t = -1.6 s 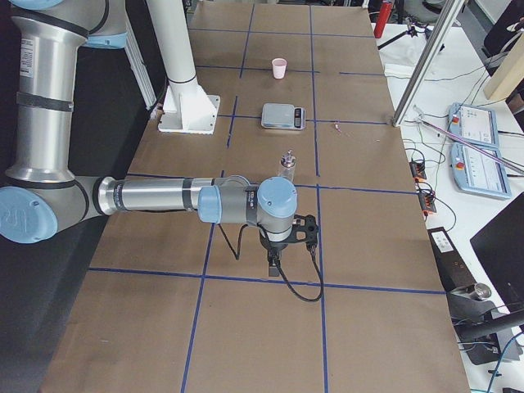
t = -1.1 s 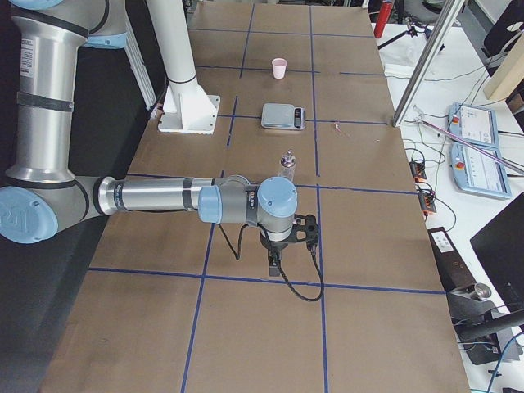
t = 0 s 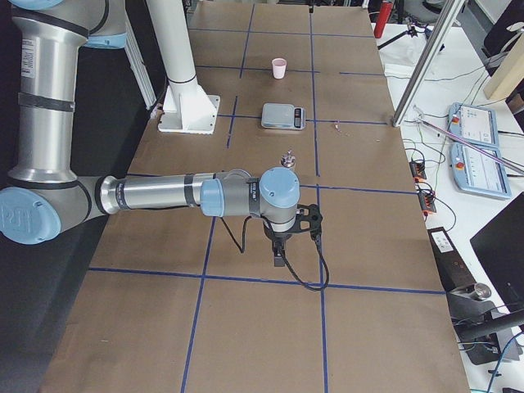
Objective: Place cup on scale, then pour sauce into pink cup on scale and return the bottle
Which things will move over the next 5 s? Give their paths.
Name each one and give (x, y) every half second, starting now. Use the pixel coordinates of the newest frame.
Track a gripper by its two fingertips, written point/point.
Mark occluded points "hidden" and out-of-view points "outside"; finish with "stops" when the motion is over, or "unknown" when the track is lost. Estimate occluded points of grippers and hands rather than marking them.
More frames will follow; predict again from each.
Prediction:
pink cup: (279, 68) (279, 68) (279, 68) (279, 68) (279, 68) (279, 68) (279, 68) (282, 63) (284, 70) (284, 86) (285, 101)
robot's left gripper: (319, 8)/(312, 14) (312, 28)/(307, 34) (304, 36)/(301, 43) (287, 48)/(287, 56) (281, 53)/(283, 61) (281, 55)/(282, 63) (280, 60)/(281, 64) (281, 59)/(281, 60) (287, 55)/(287, 56) (288, 77)/(288, 77) (283, 95)/(283, 95)
robot's right gripper: (278, 232)/(279, 260) (285, 226)/(288, 254) (290, 222)/(295, 250) (290, 222)/(294, 250) (290, 221)/(295, 249) (291, 220)/(295, 248) (291, 220)/(296, 248) (290, 220)/(295, 248) (290, 218)/(295, 246) (290, 215)/(295, 243) (290, 214)/(295, 241)

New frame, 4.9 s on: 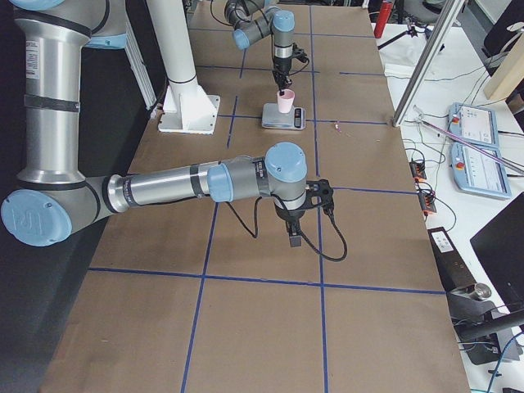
robot's left gripper: (283, 94)/(283, 95) (282, 96)/(282, 97) (279, 98)/(280, 98) (277, 94)/(281, 99) (274, 81)/(280, 90) (282, 67)/(288, 75) (293, 47)/(297, 54) (304, 29)/(304, 38) (311, 11)/(306, 21) outside/(309, 11) outside/(312, 9)
robot's right gripper: (290, 214)/(295, 242) (290, 212)/(295, 240) (290, 211)/(295, 239) (291, 210)/(295, 238) (287, 192)/(290, 219) (268, 148)/(265, 170) (262, 133)/(258, 152) (263, 141)/(261, 158) (274, 154)/(272, 170) (279, 162)/(277, 178) (281, 163)/(279, 177)

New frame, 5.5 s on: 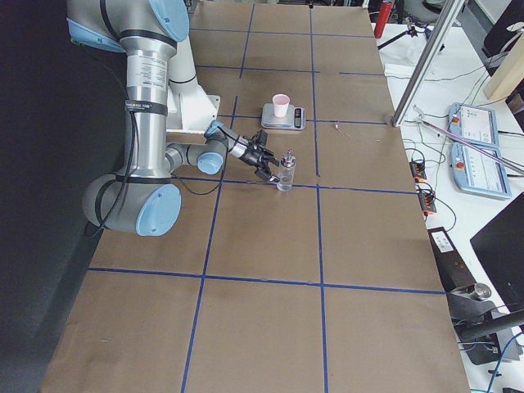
clear glass sauce bottle: (287, 173) (287, 174) (289, 171) (292, 163) (296, 143) (297, 130) (296, 122) (293, 116) (290, 112) (290, 110) (291, 107)
robot's left gripper: outside/(312, 7) outside/(312, 7) outside/(312, 7) outside/(312, 6) outside/(309, 4) outside/(301, 3) outside/(298, 1) outside stops
robot's right gripper: (281, 167)/(280, 181) (286, 171)/(284, 185) (289, 170)/(287, 183) (296, 164)/(295, 174) (297, 145)/(299, 153) (299, 129)/(303, 135) (298, 124)/(304, 123) (293, 119)/(299, 113) (288, 121)/(295, 112) (290, 118)/(296, 106) (292, 115)/(297, 101)

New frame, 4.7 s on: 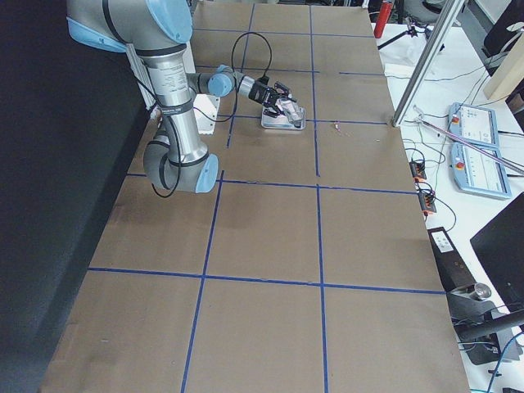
clear glass sauce bottle: (290, 109) (291, 106) (292, 103) (293, 100) (291, 105) (288, 110) (286, 112) (283, 113) (288, 122) (294, 130) (295, 141)
robot's right gripper: (290, 116)/(296, 103) (292, 115)/(298, 100) (294, 112)/(299, 97) (294, 108)/(299, 93) (293, 112)/(298, 99) (290, 117)/(295, 107) (287, 116)/(292, 112) (284, 117)/(289, 119) (285, 121)/(290, 128) (295, 133)/(299, 142) (296, 140)/(298, 152)

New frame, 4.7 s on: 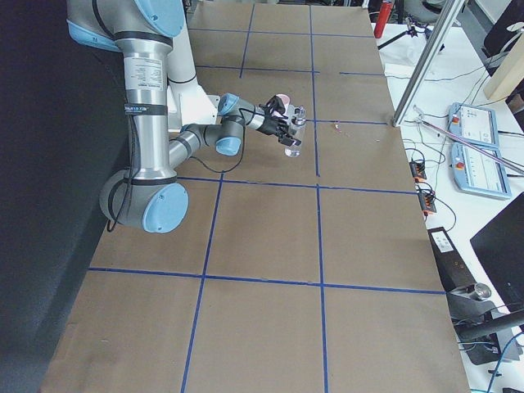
clear glass sauce bottle: (296, 133) (295, 146) (294, 158) (294, 170) (292, 171) (291, 173) stops
robot's right gripper: (297, 134)/(300, 144) (295, 147)/(298, 159) (297, 162)/(299, 173) (296, 168)/(298, 180) (294, 170)/(296, 181) (292, 166)/(295, 182) (285, 175)/(289, 191) (279, 171)/(282, 187) (265, 167)/(267, 182) (245, 154)/(245, 168) (260, 128)/(257, 143)

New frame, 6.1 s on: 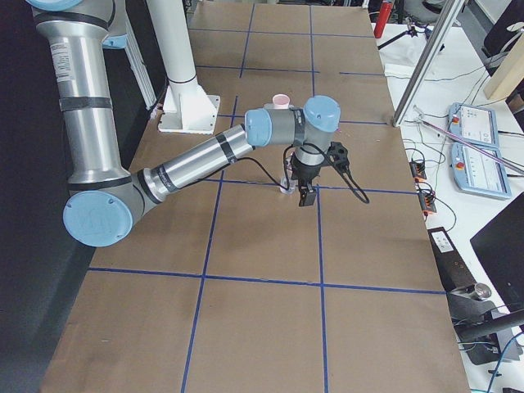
robot's right gripper: (294, 178)/(302, 202) (296, 216)/(303, 242) (290, 251)/(296, 279) (292, 255)/(294, 284) stops

